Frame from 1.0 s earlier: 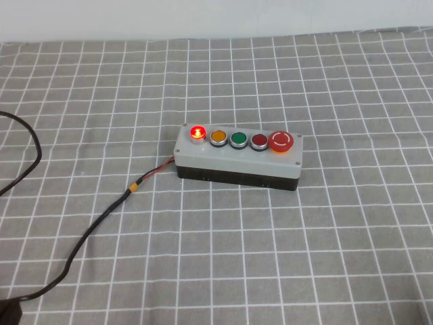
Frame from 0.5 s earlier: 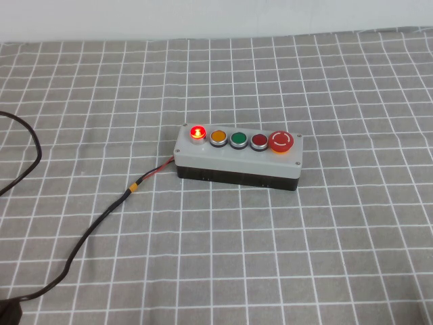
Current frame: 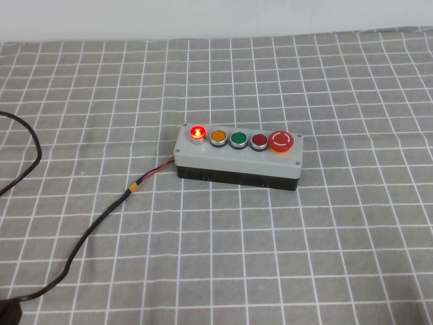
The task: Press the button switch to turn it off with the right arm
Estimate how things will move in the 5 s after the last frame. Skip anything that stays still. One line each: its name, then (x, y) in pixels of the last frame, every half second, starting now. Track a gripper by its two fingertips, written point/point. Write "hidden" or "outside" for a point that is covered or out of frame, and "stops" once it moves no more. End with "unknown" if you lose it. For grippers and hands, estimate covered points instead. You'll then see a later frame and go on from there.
black robot gripper: outside outside outside outside outside (288, 95)/(284, 86) (238, 113)/(235, 106) (189, 132)/(185, 125) outside outside outside

